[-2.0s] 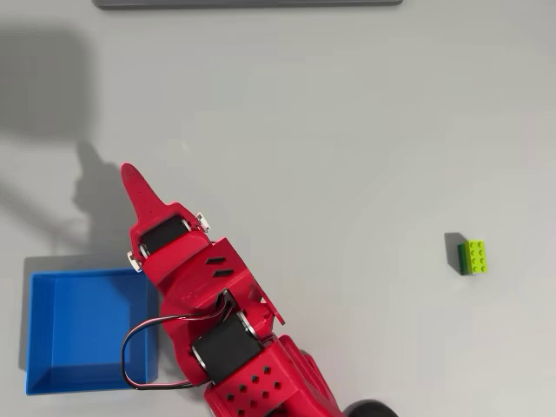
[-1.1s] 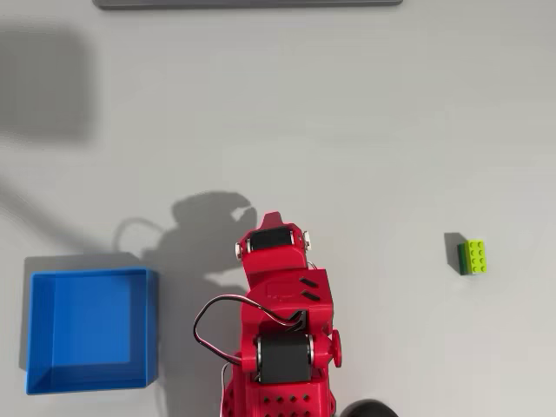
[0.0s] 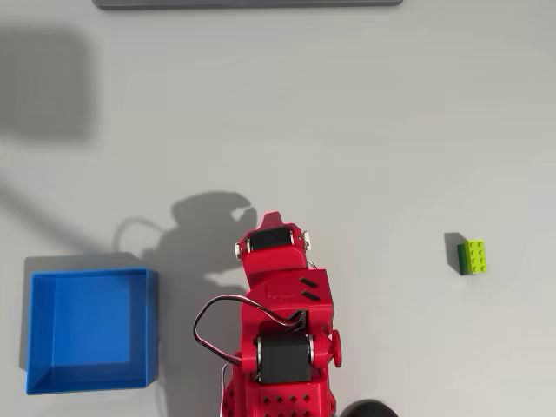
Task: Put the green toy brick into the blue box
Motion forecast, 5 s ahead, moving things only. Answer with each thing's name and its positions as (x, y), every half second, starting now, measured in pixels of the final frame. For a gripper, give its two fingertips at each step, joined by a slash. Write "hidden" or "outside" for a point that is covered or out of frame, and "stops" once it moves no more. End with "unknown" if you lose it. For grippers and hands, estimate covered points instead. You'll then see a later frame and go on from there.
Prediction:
red gripper: (271, 214)/(273, 229) (271, 214)/(273, 229) (281, 197)/(281, 208) (387, 204)/(371, 232) (477, 222)/(445, 261) (499, 264)/(456, 294) (504, 238)/(461, 269) (485, 241)/(454, 267) (476, 247)/(457, 266) (463, 216)/(447, 235) (394, 117)/(388, 138)

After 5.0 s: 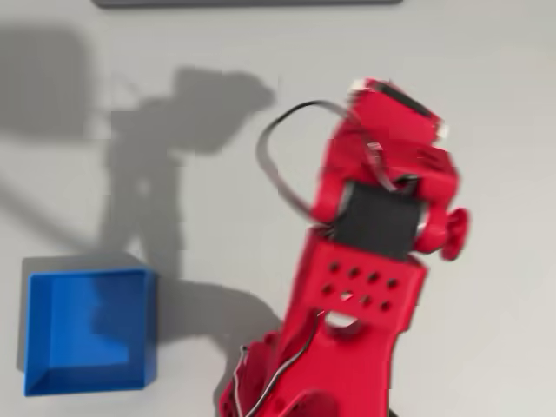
green toy brick: hidden (196, 156) (133, 248) (98, 302) (102, 308) (98, 300) stops
red gripper: (394, 117)/(388, 138) (194, 138)/(199, 163) (119, 234)/(138, 254) (78, 293)/(105, 308) (77, 300)/(109, 317) (79, 270)/(126, 297) (202, 189)/(208, 203) (236, 199)/(239, 212) (270, 208)/(271, 221) stops

